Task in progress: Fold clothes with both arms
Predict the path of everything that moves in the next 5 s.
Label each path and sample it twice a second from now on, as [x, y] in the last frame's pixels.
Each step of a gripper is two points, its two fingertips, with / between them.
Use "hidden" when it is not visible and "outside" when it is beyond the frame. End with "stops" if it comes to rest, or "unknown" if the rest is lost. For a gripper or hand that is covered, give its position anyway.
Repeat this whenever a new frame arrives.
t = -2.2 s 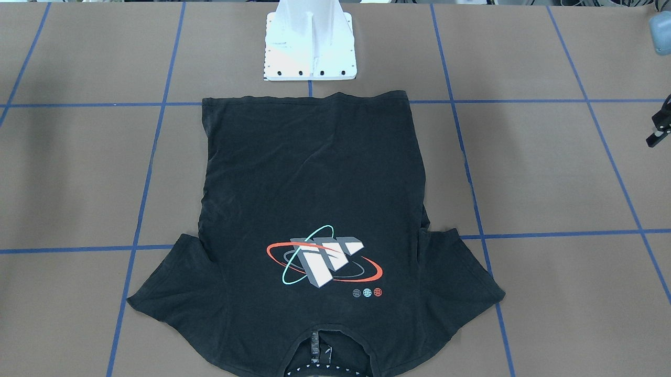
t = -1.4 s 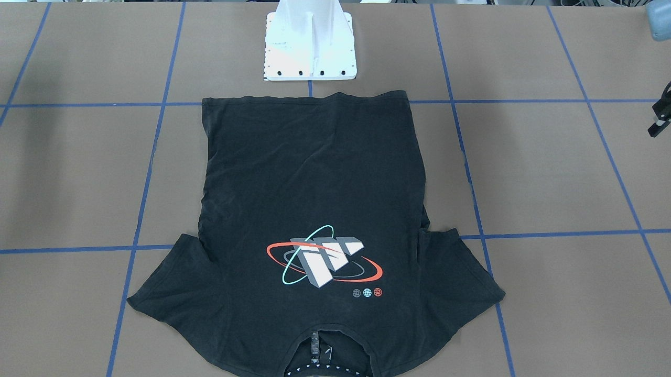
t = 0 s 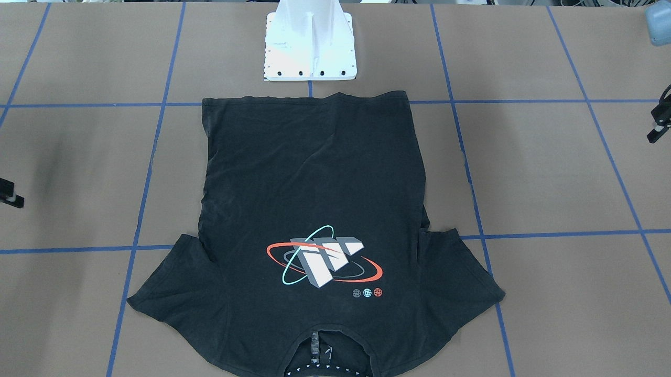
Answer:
robot's left gripper: outside/[651, 141] outside/[649, 143] outside/[637, 145] outside/[633, 144] outside/[632, 144] outside/[632, 144] outside/[632, 144] outside/[632, 145] stops
robot's right gripper: [22, 205]/outside [85, 270]/[44, 277] [131, 308]/[92, 317] [143, 310]/[114, 318] [139, 305]/[113, 312] [138, 300]/[118, 306] [138, 299]/[125, 303] [137, 298]/[136, 298] [178, 269]/[178, 269] [244, 274]/[244, 274] [266, 282]/[265, 282]

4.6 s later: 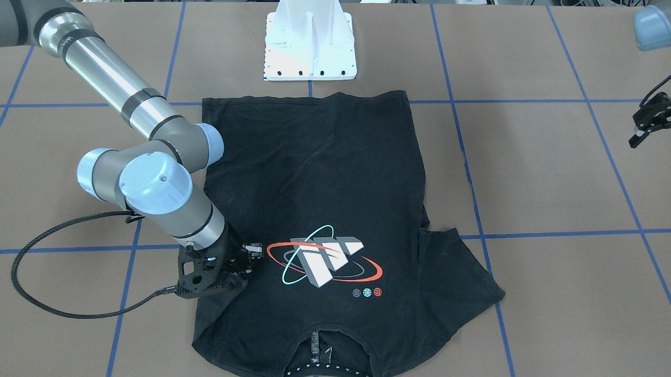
robot's left gripper: outside/[633, 146] outside/[633, 151] [651, 195]/[608, 181] [565, 252]/[528, 237] [529, 290]/[498, 275] [514, 300]/[496, 292] [507, 302]/[491, 296] [506, 301]/[491, 295] [500, 299]/[495, 297] [474, 291]/[474, 291] [415, 271]/[415, 271]
robot's right gripper: [248, 276]/[248, 276] [267, 282]/[266, 282] [293, 266]/[262, 270] [254, 229]/[215, 234] [223, 211]/[185, 216] stops

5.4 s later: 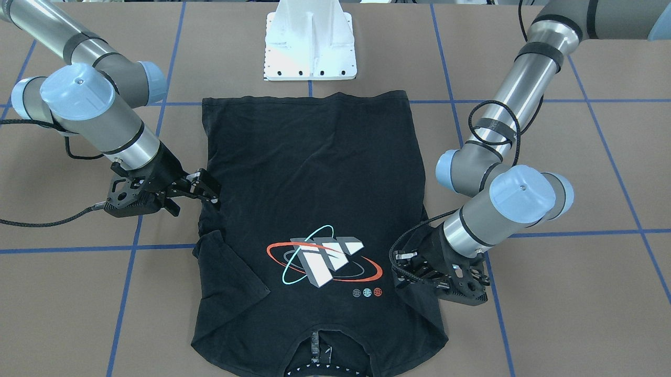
robot's left gripper: [397, 283]/[396, 283] [383, 295]/[382, 295] [388, 273]/[367, 267] [417, 206]/[386, 194] [425, 167]/[398, 153] [429, 163]/[402, 150] [431, 164]/[403, 150] [437, 161]/[409, 147] [435, 158]/[409, 145] [433, 132]/[409, 124] [420, 114]/[398, 116]
robot's right gripper: [218, 209]/[180, 214] [216, 211]/[178, 215] [212, 208]/[177, 208] [216, 179]/[188, 171] [206, 134]/[180, 124] [216, 115]/[190, 106] [219, 111]/[196, 103] [216, 111]/[199, 106] [210, 106]/[209, 106] [206, 97]/[205, 97] [206, 95]/[205, 95]

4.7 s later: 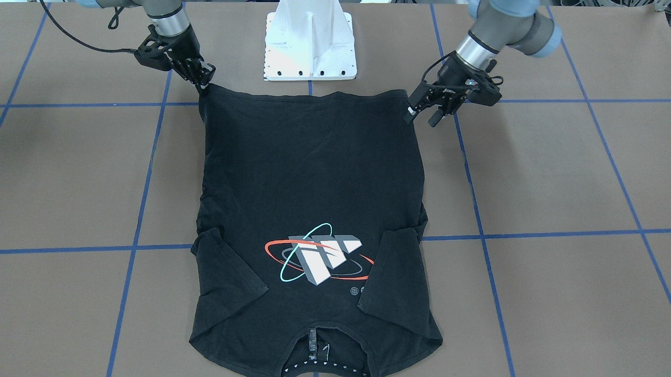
black printed T-shirt: [313, 236] [313, 236] [313, 236] [313, 236] [313, 236] [313, 235] [312, 225] [311, 228] [309, 237] [308, 246] [309, 250]
robot's left gripper: [429, 126]/[406, 123] [413, 106]/[393, 108] [408, 92]/[389, 96] [407, 91]/[390, 95] [404, 94]/[393, 96] [399, 91]/[399, 91] [405, 65]/[404, 65] [397, 41]/[397, 41] [398, 122]/[398, 122] [425, 195]/[425, 195] [444, 241]/[443, 241]
robot's right gripper: [206, 96]/[205, 96] [206, 95]/[205, 95] [207, 95]/[206, 94] [207, 95]/[206, 95] [207, 95]/[206, 95] [207, 95]/[206, 94] [198, 76]/[197, 76] [186, 63]/[185, 63] [194, 121]/[193, 121] [179, 192]/[178, 191] [178, 238]/[177, 237]

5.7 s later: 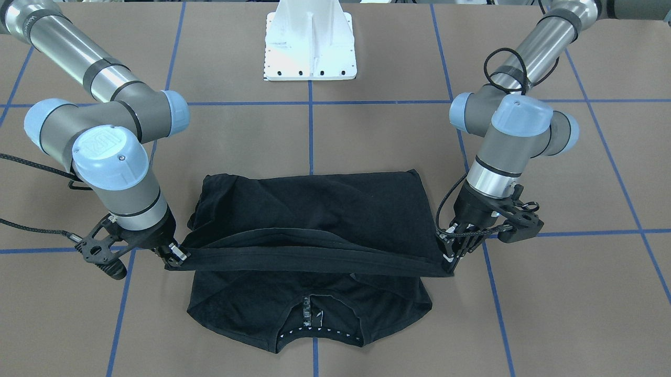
black printed T-shirt: [310, 256] [310, 256] [310, 257] [310, 257] [310, 256] [309, 255] [308, 254] [300, 238] [280, 197] [260, 156] [253, 140]
robot's left gripper: [447, 269]/[446, 269] [462, 281]/[450, 284] [465, 276]/[445, 280] [468, 271]/[447, 274] [468, 270]/[447, 273] [468, 270]/[448, 274] [468, 270]/[447, 273] [463, 265]/[443, 267] [447, 234]/[426, 233] [429, 211]/[410, 209] [399, 176]/[378, 174]
robot's right gripper: [173, 264]/[171, 263] [193, 285]/[180, 275] [202, 258]/[182, 242] [212, 206]/[192, 192] [213, 195]/[194, 183] [217, 192]/[200, 180] [211, 186]/[210, 185] [193, 161]/[192, 160] [206, 82]/[206, 81] [224, 34]/[223, 33] [224, 57]/[209, 39]

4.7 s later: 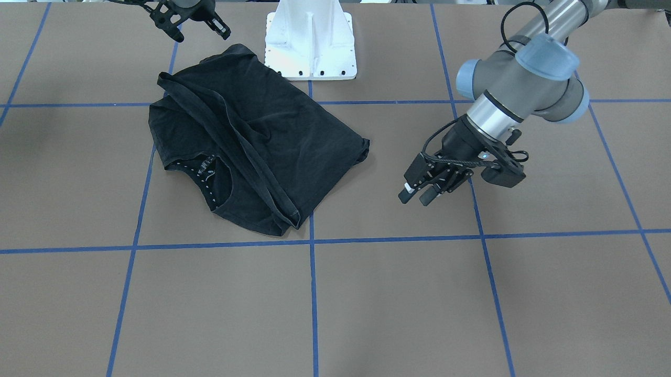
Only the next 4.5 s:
black printed T-shirt: [253, 140] [253, 140] [253, 140] [253, 140] [253, 140] [259, 148] [270, 161] [283, 185] [297, 210] [308, 230]
robot's left gripper: [422, 204]/[402, 201] [388, 156]/[367, 155] [373, 133]/[353, 135] [372, 136]/[353, 138] [372, 143]/[357, 145] [362, 148]/[361, 149] [376, 191]/[375, 191] [383, 295]/[383, 295] [390, 331]/[370, 332] [441, 262]/[405, 259]
robot's right gripper: [227, 38]/[219, 31] [218, 73]/[200, 51] [205, 118]/[186, 96] [205, 137]/[186, 114] [202, 138]/[184, 115] [202, 140]/[184, 117] [203, 140]/[184, 117] [204, 141]/[186, 118] [221, 149]/[201, 128] [275, 132]/[249, 119]

